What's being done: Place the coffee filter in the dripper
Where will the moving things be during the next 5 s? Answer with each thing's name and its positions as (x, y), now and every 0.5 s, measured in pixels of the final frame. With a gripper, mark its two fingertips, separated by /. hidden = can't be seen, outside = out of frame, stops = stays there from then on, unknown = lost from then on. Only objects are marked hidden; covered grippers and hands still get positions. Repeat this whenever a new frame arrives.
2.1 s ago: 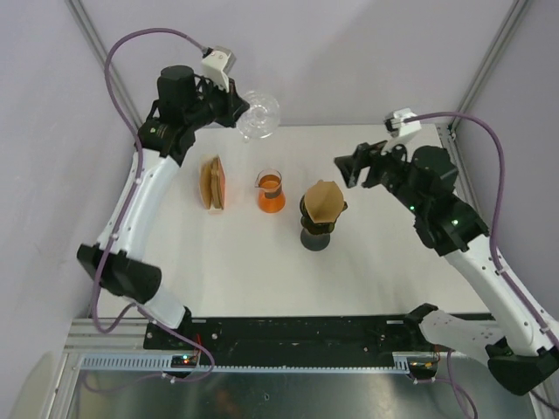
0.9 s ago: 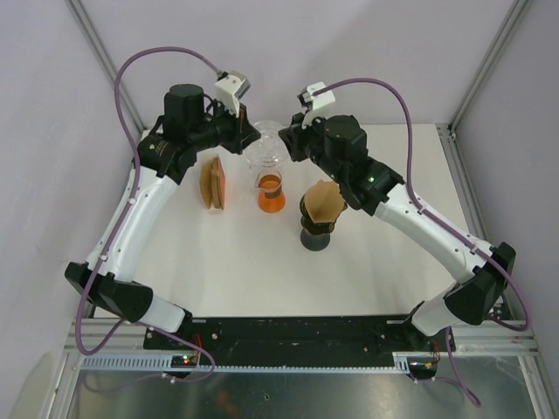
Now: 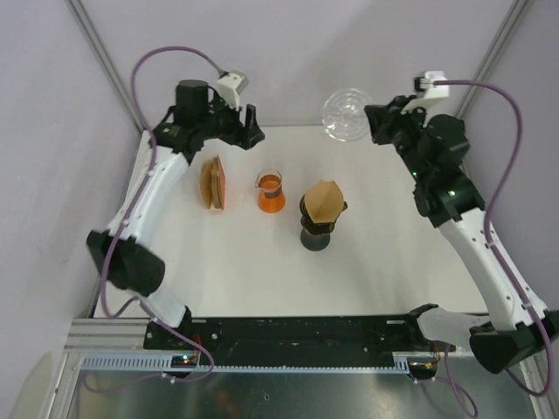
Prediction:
clear glass dripper: (347, 115) (358, 120) (362, 129) (364, 136) (358, 140) (338, 145) (277, 175) (261, 192) (256, 204) (252, 216) (253, 218)
orange glass carafe: (271, 192) (272, 193) (273, 194) (271, 200) (259, 233) (259, 238) stops
robot's left gripper: (244, 127)/(264, 136) (260, 161)/(271, 166) (262, 172)/(270, 177) (266, 179)/(266, 179) (256, 213)/(256, 213) (254, 212)/(260, 225) (221, 169)/(239, 187) (182, 171)/(204, 181) (181, 174)/(203, 184) stops
robot's right gripper: (367, 106)/(368, 106) (385, 122)/(386, 122) (388, 125)/(389, 125) (386, 127)/(386, 127) (378, 129)/(378, 129) (354, 131)/(354, 131) (291, 153)/(291, 153) (240, 193)/(240, 192) (246, 200)/(247, 200) (251, 200)/(251, 200) (252, 202)/(253, 202)

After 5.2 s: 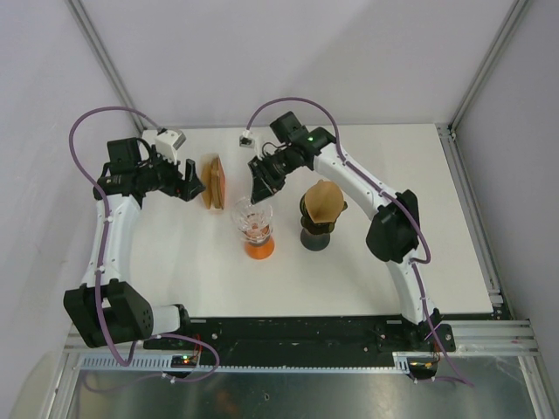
brown paper coffee filter: (206, 184) (206, 184) (206, 184) (206, 184) (206, 184) (206, 184) (206, 184) (207, 184) (207, 183) (199, 166) (194, 151)
robot's left gripper: (183, 176)/(205, 186) (184, 179)/(199, 185) (194, 181)/(202, 184) (201, 180)/(205, 182) (200, 179)/(204, 181) (198, 176)/(203, 178) (201, 178)/(204, 179) (204, 177)/(204, 177) (204, 174)/(204, 174) (193, 156)/(193, 156) (179, 142)/(179, 142)
robot's right gripper: (252, 202)/(254, 200) (248, 200)/(255, 191) (259, 165)/(269, 152) (264, 172)/(274, 159) (264, 172)/(274, 160) (264, 173)/(274, 161) (265, 174)/(275, 161) (266, 175)/(276, 162) (266, 177)/(277, 164) (267, 179)/(278, 166) (231, 172)/(248, 156)

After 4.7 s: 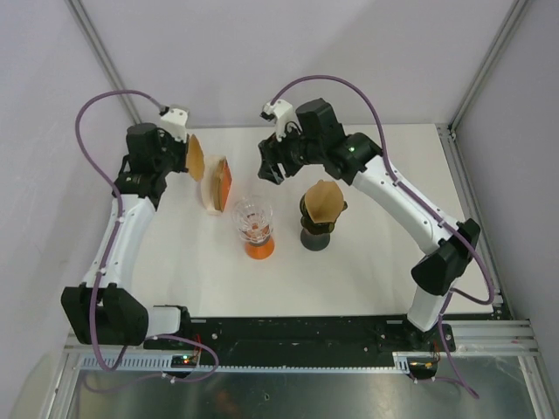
brown paper coffee filter: (195, 158) (193, 145) (202, 148) (212, 152) (224, 148) (242, 139) (250, 169) (257, 199) (254, 208) (248, 211) (245, 211)
robot's left gripper: (185, 151)/(185, 151) (182, 141)/(182, 141) (195, 148)/(195, 148) (202, 150)/(202, 150) (203, 150)/(203, 150) (180, 137)/(201, 143) (186, 142)/(207, 149) (198, 151)/(217, 159) (197, 154)/(217, 162) (197, 158)/(217, 166) (198, 160)/(218, 167)
robot's right gripper: (259, 175)/(273, 161) (206, 170)/(225, 152) (203, 158)/(220, 146) (221, 140)/(221, 140) (225, 141)/(225, 141) (243, 128)/(243, 128) (266, 175)/(266, 175) (261, 201)/(261, 201) (255, 208)/(255, 208) (247, 210)/(257, 195) (244, 200)/(257, 178)

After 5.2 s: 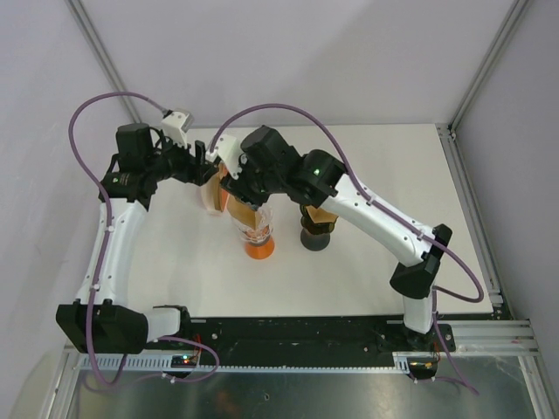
robot's left gripper: (197, 160)/(217, 167) (185, 163)/(206, 169) (185, 165)/(206, 171) (186, 165)/(207, 171) (187, 165)/(207, 171) (188, 166)/(208, 171) (195, 171)/(214, 177) (221, 184)/(238, 193) (222, 201)/(238, 210) (222, 200)/(238, 210) (223, 196)/(240, 207)
robot's right gripper: (238, 199)/(245, 185) (244, 204)/(244, 204) (252, 219)/(252, 219) (254, 226)/(254, 226) (252, 221)/(254, 217) (250, 216)/(256, 203) (251, 200)/(259, 187) (263, 199)/(276, 185) (260, 206)/(273, 193) stops

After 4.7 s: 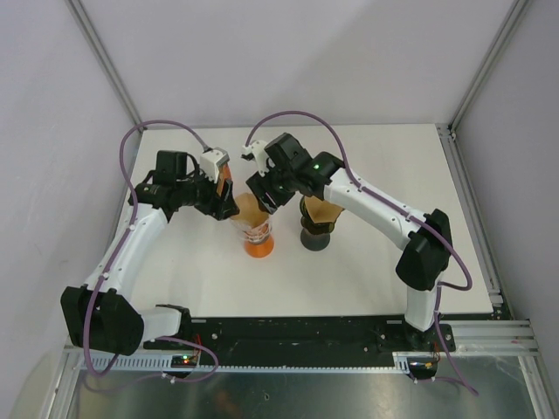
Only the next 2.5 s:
robot's left gripper: (222, 200)/(239, 210) (223, 193)/(240, 204) (210, 172)/(230, 183) (159, 163)/(188, 167) (156, 185)/(184, 184) (164, 197)/(190, 192)
robot's right gripper: (262, 208)/(274, 195) (260, 205)/(272, 192) (257, 188)/(271, 172) (343, 139)/(371, 132) (391, 170)/(420, 174) (391, 201)/(419, 206)

